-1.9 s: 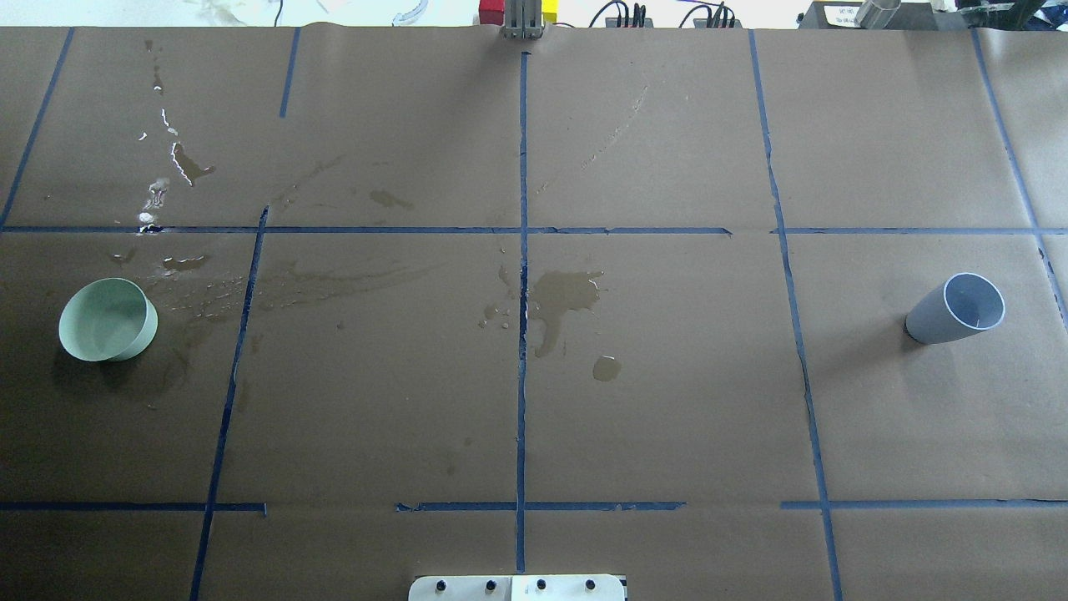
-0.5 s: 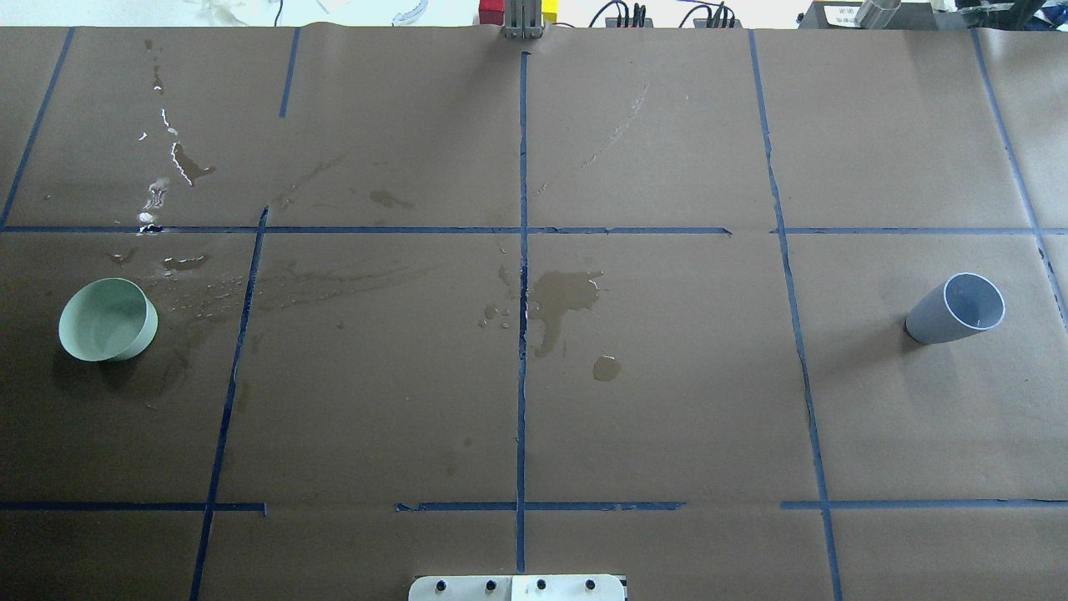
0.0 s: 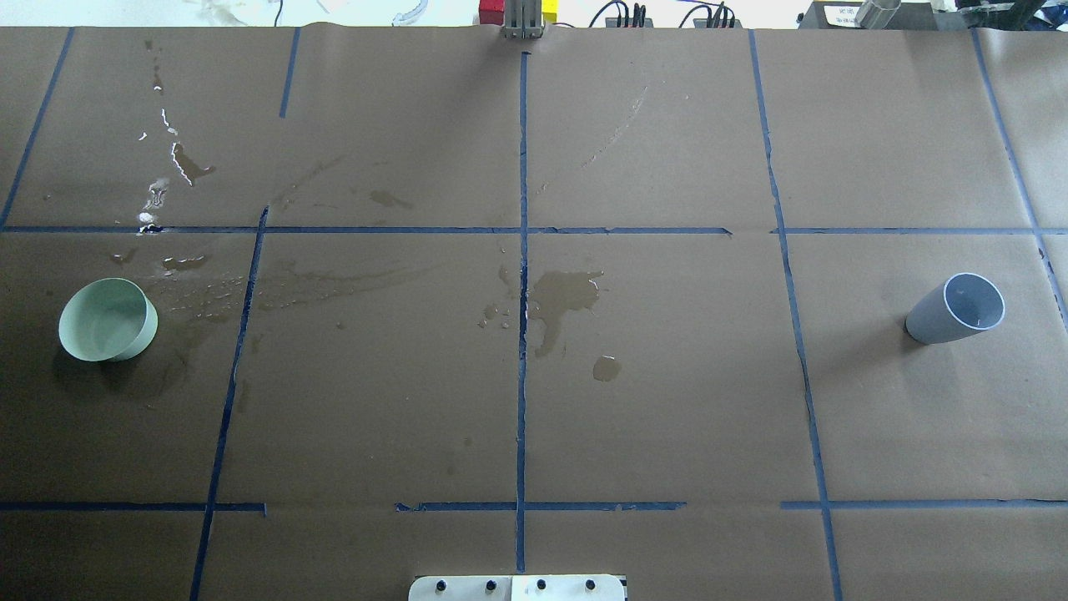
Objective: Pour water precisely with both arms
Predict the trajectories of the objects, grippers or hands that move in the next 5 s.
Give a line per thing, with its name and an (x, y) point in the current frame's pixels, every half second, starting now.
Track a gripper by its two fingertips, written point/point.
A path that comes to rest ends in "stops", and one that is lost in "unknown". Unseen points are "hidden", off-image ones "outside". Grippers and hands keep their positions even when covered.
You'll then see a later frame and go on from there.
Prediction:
mint green bowl: (109, 321) (109, 321) (109, 321) (109, 321) (109, 321) (109, 321) (116, 321) (142, 319) (253, 303) (367, 306) (457, 321)
robot's left gripper: outside outside outside outside/(21, 322) (1, 325)/(61, 322) (39, 328)/(96, 324) (57, 334)/(97, 331) (92, 324)/(94, 324) (189, 295)/(191, 295) (330, 315)/(331, 315) (418, 330)/(420, 330)

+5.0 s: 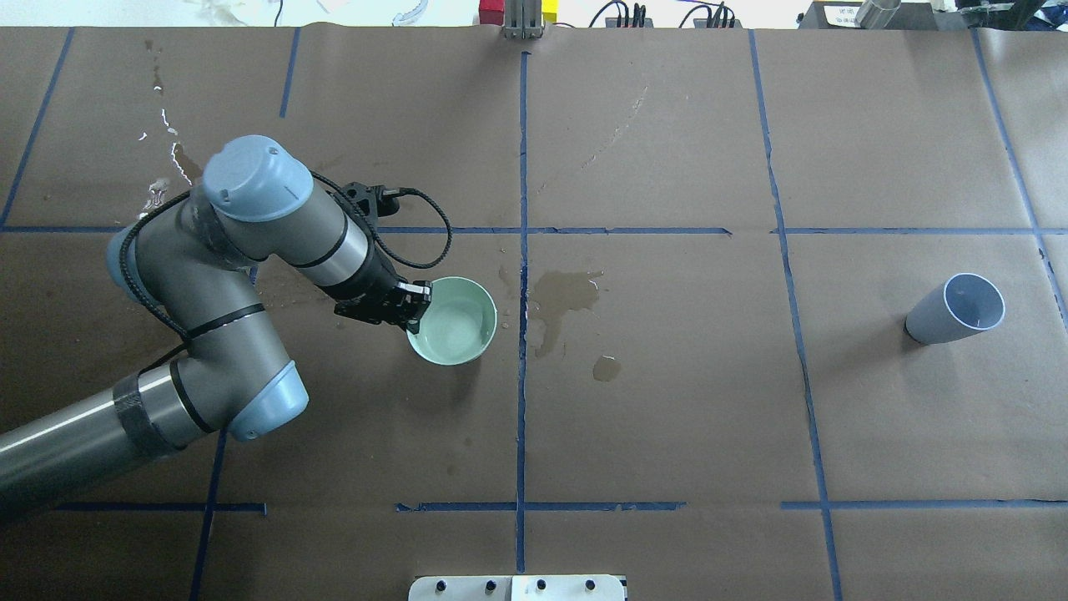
mint green bowl: (452, 321) (503, 329) (523, 329) stops
robot's left gripper: (411, 327)/(413, 327) (464, 336)/(466, 336) (484, 333)/(486, 333) (481, 336)/(490, 335) (468, 321)/(509, 320) (439, 311)/(487, 308) (407, 319)/(456, 314) (394, 320)/(445, 315) (388, 317)/(441, 311) (375, 308)/(436, 301) (372, 301)/(433, 292)
robot's right gripper: outside outside outside outside outside outside (1058, 345)/outside (1005, 337)/(1062, 326) (959, 356)/(1015, 346) (950, 363)/(1011, 354) (946, 358)/(1009, 350)

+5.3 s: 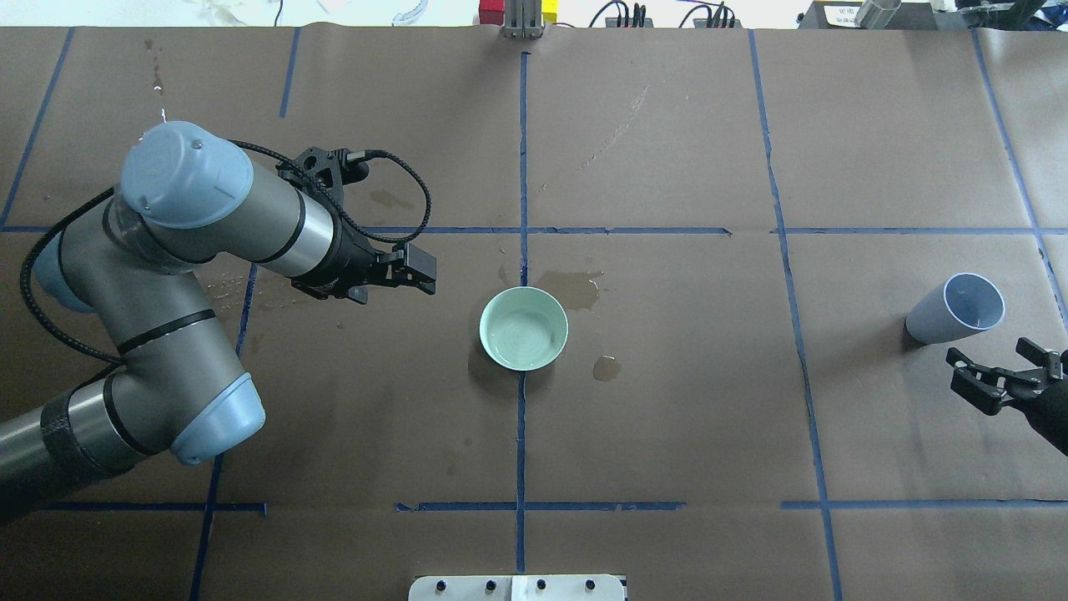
robot's left gripper: (369, 298)/(431, 289) (368, 296)/(430, 287) (365, 293)/(427, 283) (361, 291)/(423, 281) (355, 291)/(417, 282) stops
robot's right gripper: (949, 354)/(1014, 345) (952, 348)/(1019, 338) (945, 339)/(1012, 333) (928, 330)/(992, 327) (923, 331)/(986, 328) (911, 332)/(973, 329) (911, 331)/(972, 329) (915, 328)/(977, 325) (917, 323)/(979, 322) (909, 320)/(971, 319) (909, 314)/(971, 313)

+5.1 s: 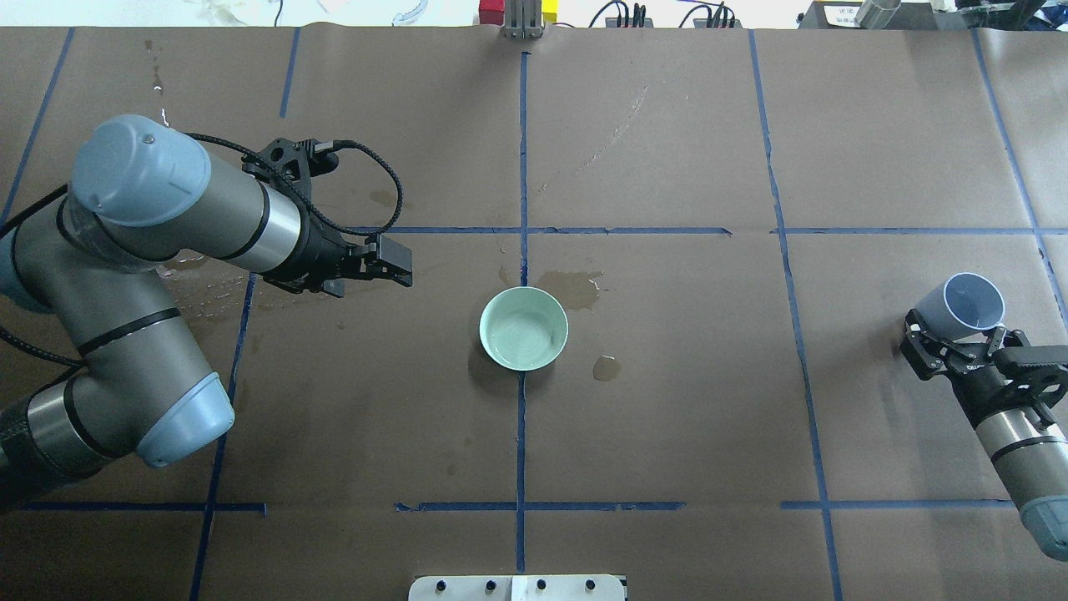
tall blue cup: (956, 309) (954, 306) (952, 300) (932, 290) (862, 274) (784, 273) (714, 286) (665, 298) (624, 305) (597, 305) (589, 303)
robot's left gripper: (346, 290)/(408, 280) (342, 292)/(405, 282) (342, 292)/(404, 282) (342, 292)/(405, 282) (341, 291)/(403, 281) (338, 289)/(401, 279) (336, 285)/(398, 275) (330, 287)/(392, 276) (325, 287)/(388, 277) stops
robot's right gripper: (908, 312)/(970, 311) (901, 304)/(962, 304) (908, 299)/(963, 298) (898, 285)/(953, 280) (831, 269)/(886, 261) (737, 272)/(791, 262) (669, 284)/(724, 271) (627, 306)/(682, 291) (589, 310)/(643, 291) (575, 306)/(625, 283) (572, 304)/(618, 278)

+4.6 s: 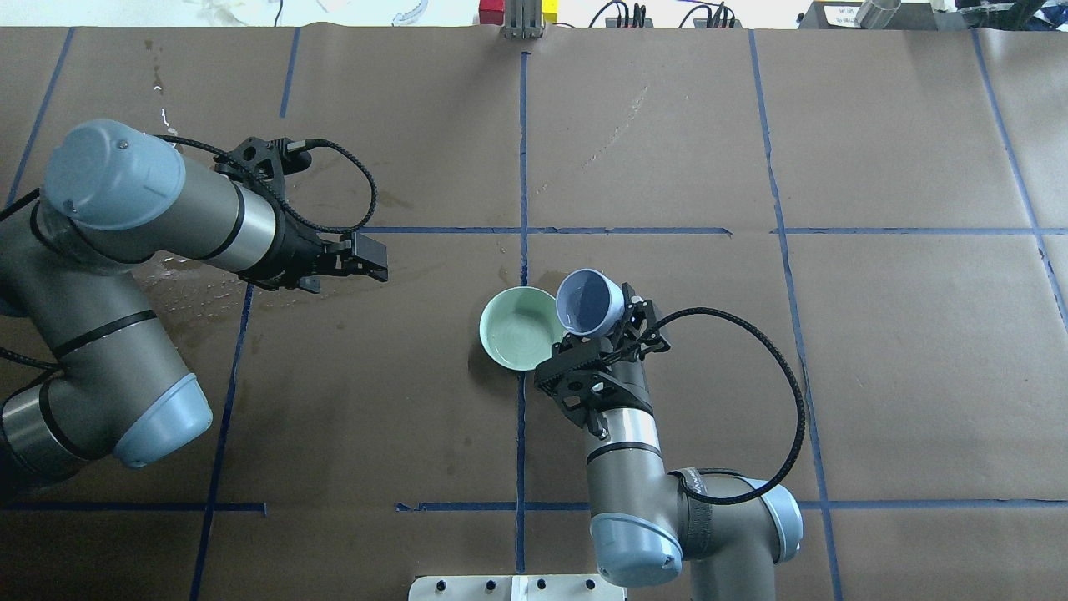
tall blue cup: (594, 304) (588, 302) (591, 304) (595, 304) (599, 304) (604, 304) (601, 303) (594, 298) (614, 291) (684, 284) (788, 280)
robot's right gripper: (576, 305)/(625, 282) (571, 304)/(617, 277) (576, 305)/(615, 275) (580, 305)/(613, 272) (584, 306)/(614, 271) (588, 306)/(617, 271) (588, 304)/(617, 270) (576, 298)/(619, 269) (574, 287)/(630, 269) (647, 282)/(704, 272) (765, 273)/(818, 267)

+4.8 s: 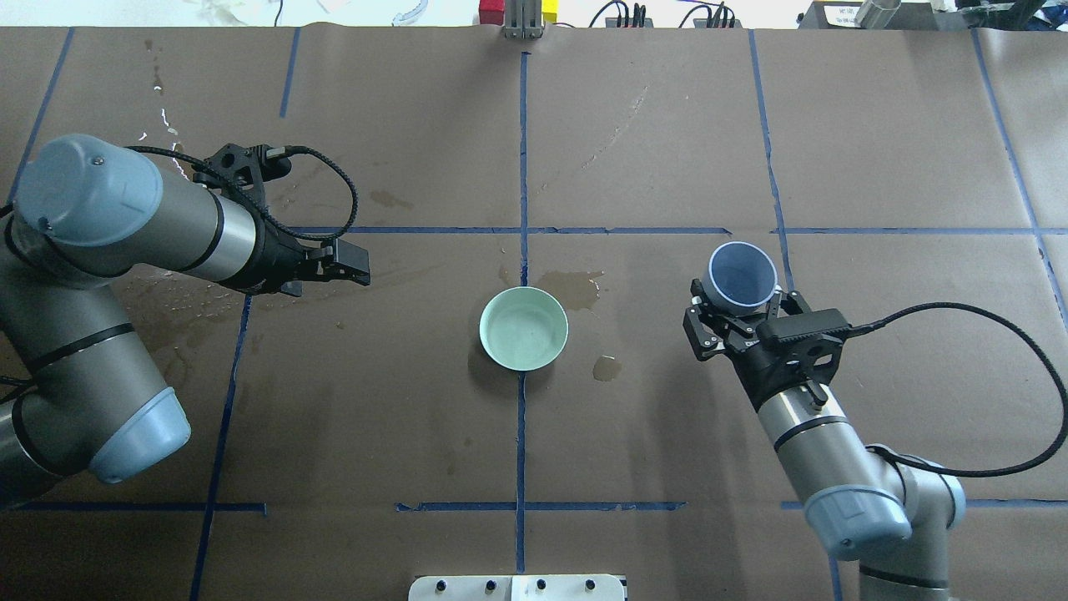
tall blue cup: (738, 280) (853, 280) (969, 279) (971, 283) (967, 287) (968, 282) (974, 278) (973, 280) (971, 281) (973, 288) (973, 292)
robot's right gripper: (705, 277)/(760, 269) (840, 270)/(893, 268) (926, 278)/(980, 278) (928, 285)/(980, 286) (924, 287)/(976, 288) (925, 282)/(977, 283) (931, 276)/(983, 278) (930, 279)/(982, 281) (930, 279)/(981, 281) (930, 282)/(993, 284) (945, 280)/(1009, 282)

